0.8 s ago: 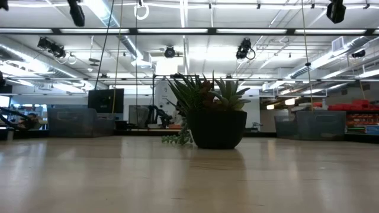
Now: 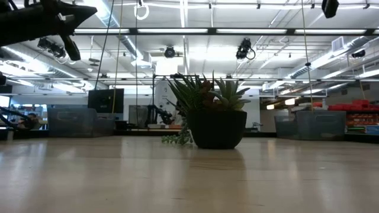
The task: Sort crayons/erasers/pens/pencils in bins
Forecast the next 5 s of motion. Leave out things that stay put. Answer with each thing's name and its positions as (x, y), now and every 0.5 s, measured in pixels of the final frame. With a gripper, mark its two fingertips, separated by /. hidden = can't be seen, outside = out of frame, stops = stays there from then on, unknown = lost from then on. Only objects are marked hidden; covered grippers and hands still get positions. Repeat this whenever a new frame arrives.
robot's left gripper: (98, 10)/(97, 10) (99, 13)/(98, 12) (102, 23)/(102, 23) (103, 48)/(102, 47) (102, 53)/(102, 53) (103, 53)/(102, 52) (95, 46)/(93, 46) stops
robot's right gripper: outside outside outside outside (304, 29)/(303, 30) (301, 48)/(300, 49) (301, 55)/(301, 56) stops

